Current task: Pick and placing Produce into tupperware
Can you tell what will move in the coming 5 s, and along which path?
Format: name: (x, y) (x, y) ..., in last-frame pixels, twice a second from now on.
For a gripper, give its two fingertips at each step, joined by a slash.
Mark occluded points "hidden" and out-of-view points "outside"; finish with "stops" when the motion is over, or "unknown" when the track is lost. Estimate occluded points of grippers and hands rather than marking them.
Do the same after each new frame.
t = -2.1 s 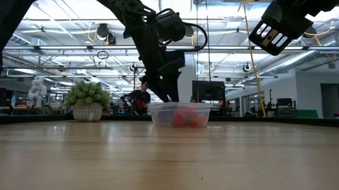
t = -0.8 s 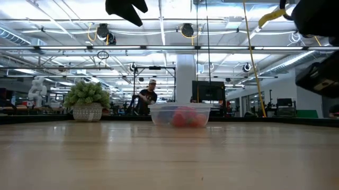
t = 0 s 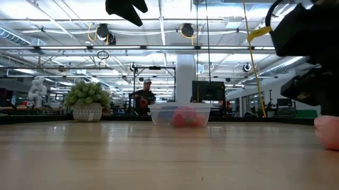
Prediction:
robot's right gripper: outside outside/(325, 135) outside/(320, 130) outside/(310, 114) (335, 84)/(304, 97) (323, 67)/(289, 89) (338, 70)/(295, 93) outside/(295, 82) outside/(296, 119) outside/(306, 117) outside/(311, 137)

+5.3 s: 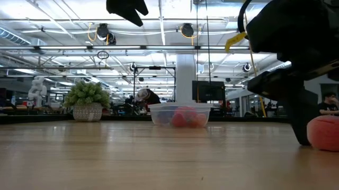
pink plush peach: (327, 133) (324, 133) (316, 132) (281, 104) (242, 72) (197, 65) (177, 69) (179, 78) (183, 88) (185, 92) (183, 105)
robot's left gripper: (143, 25)/(148, 14) (143, 25)/(148, 14) (143, 25)/(148, 14) (143, 25)/(148, 14) (137, 31)/(141, 23) (128, 31)/(135, 29) (121, 34)/(129, 33) stops
robot's right gripper: outside/(304, 144) outside/(294, 142) (336, 140)/(300, 142) (328, 128)/(301, 131) (251, 74)/(239, 75) (202, 75)/(198, 74) (173, 67)/(173, 67) (182, 85)/(181, 85) (180, 91)/(180, 91) (182, 91)/(182, 92) (181, 97)/(181, 98)

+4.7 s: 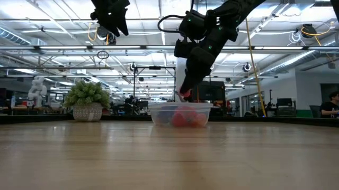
pink plush peach: (185, 92) (183, 111) stops
robot's left gripper: (120, 36)/(129, 35) (120, 36)/(129, 35) (120, 36)/(129, 35) (120, 36)/(129, 35) (121, 36)/(128, 35) (115, 17)/(121, 11) outside outside outside outside (74, 16)/outside
robot's right gripper: (182, 91)/(182, 92) (181, 101)/(181, 102) (177, 98)/(177, 100) (178, 99)/(178, 100) (178, 99)/(178, 99) (176, 37)/(176, 40) outside outside outside outside outside/(263, 11)

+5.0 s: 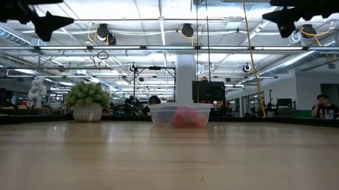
robot's left gripper: (74, 16)/outside (81, 29)/(77, 13) (86, 39)/(80, 23) (85, 48)/(78, 34) (87, 58)/(82, 45) (90, 59)/(86, 47) (91, 51)/(87, 37) (90, 61)/(87, 49) stops
robot's right gripper: outside/(263, 11) (265, 6)/(259, 18) (263, 17)/(255, 28) (259, 32)/(252, 41) (259, 38)/(252, 47) (259, 38)/(252, 47) (266, 15)/(256, 26) (265, 30)/(255, 39) (263, 36)/(255, 45) stops

